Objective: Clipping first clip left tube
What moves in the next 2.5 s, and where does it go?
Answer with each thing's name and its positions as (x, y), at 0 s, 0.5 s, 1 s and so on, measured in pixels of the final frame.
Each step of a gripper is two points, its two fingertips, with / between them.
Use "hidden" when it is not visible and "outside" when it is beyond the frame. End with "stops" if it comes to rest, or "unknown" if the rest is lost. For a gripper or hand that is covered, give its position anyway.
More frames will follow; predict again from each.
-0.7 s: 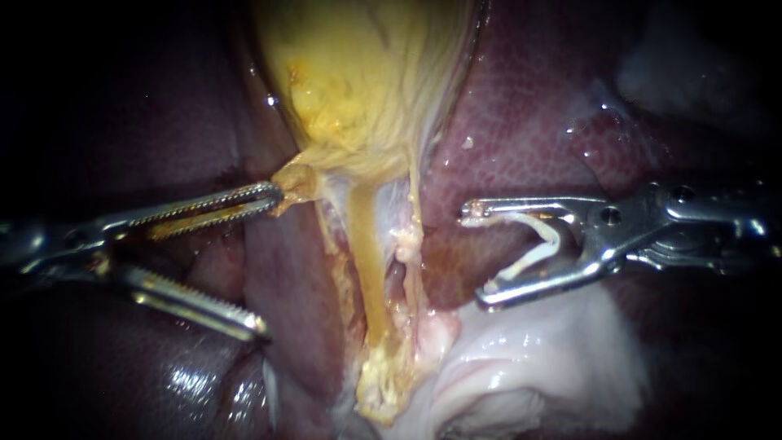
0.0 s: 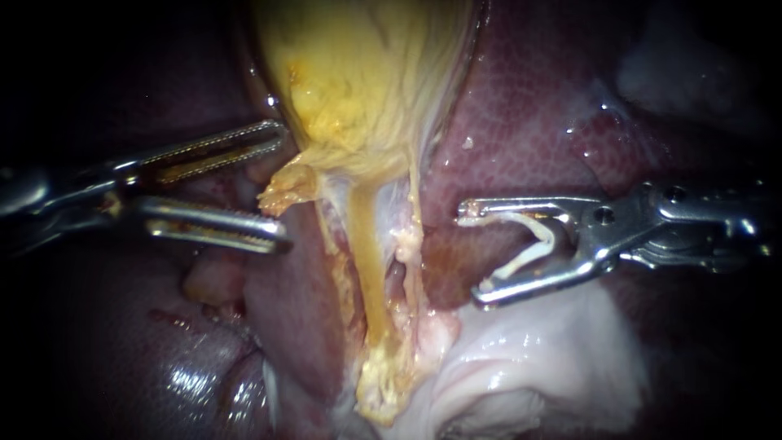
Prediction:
white surgical clip: (516, 243) (510, 246) (477, 262) (413, 306) (382, 332) (358, 352)
yellow gallbladder with duct: (363, 105) (363, 105) (353, 103) (344, 104) (348, 104) (354, 103)
left gripper: (285, 132)/(287, 240) (300, 154)/(301, 203) (287, 164)/(287, 178) (268, 172)/(267, 186) (275, 165)/(273, 178) (285, 153)/(283, 165)
right gripper: (459, 210)/(473, 297) (453, 214)/(468, 301) (424, 231)/(437, 314) (374, 280)/(373, 349) (344, 308)/(347, 376) (316, 330)/(331, 401)

